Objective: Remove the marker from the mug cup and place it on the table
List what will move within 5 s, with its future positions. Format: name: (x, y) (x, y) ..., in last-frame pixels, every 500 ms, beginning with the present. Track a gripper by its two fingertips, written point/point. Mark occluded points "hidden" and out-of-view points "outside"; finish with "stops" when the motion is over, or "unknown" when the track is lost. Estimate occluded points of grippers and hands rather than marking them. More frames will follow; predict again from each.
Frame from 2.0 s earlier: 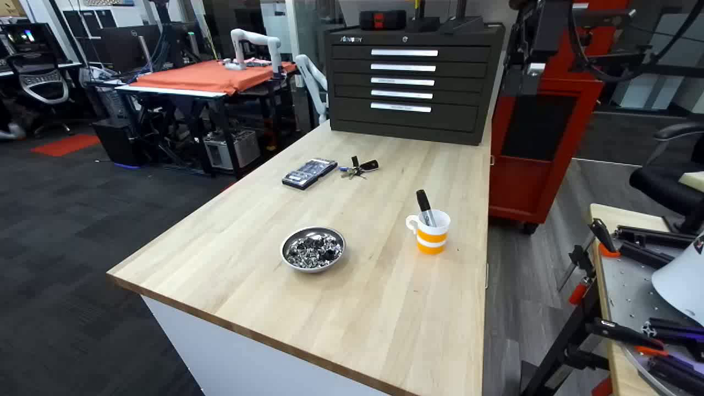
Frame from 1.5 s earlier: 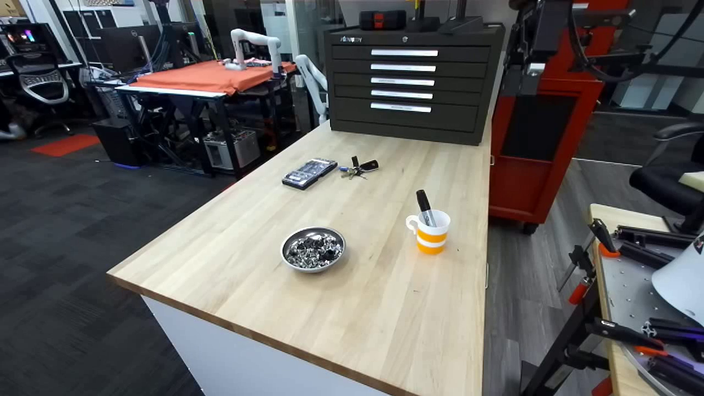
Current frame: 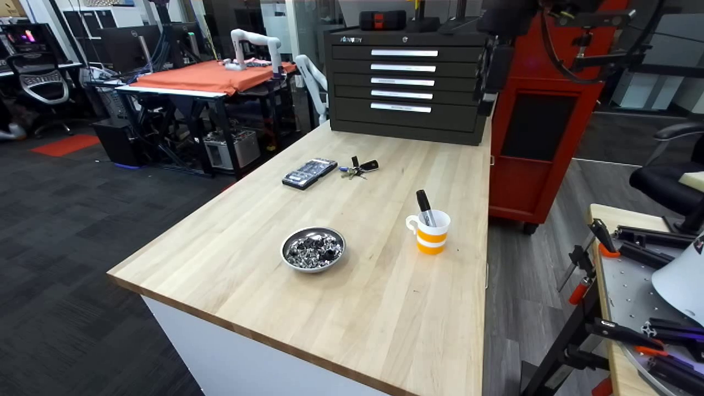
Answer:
black robot gripper: (484, 116)/(476, 110) (448, 142)/(446, 132) (438, 148)/(439, 137) (433, 161)/(435, 149) (429, 175)/(431, 162) (426, 189)/(428, 174) (425, 196)/(427, 181) (425, 204)/(427, 189) (424, 210)/(426, 195) (421, 209)/(424, 193) (418, 208)/(421, 192)

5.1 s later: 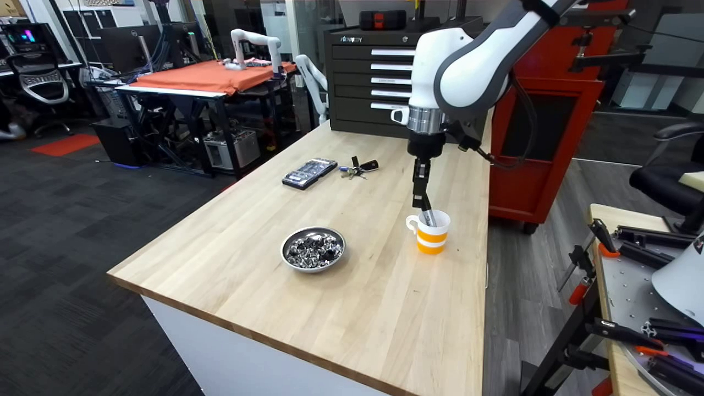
black-capped marker: (428, 216) (432, 217) (436, 218) (436, 218) (436, 218) (436, 217) (438, 215) (440, 202) (433, 173) (432, 178) (430, 197)
white and orange striped mug: (430, 232) (434, 233) (438, 233) (438, 233) (438, 233) (440, 232) stops
black robot gripper: (417, 208)/(420, 191) (419, 208)/(422, 193) (422, 209)/(424, 194) (427, 211)/(427, 196) (430, 212)/(428, 198) (430, 212)/(429, 201) (430, 208)/(430, 203) (433, 195)/(432, 190) (427, 166)/(426, 162) (425, 172)/(424, 167) (423, 190)/(422, 183)

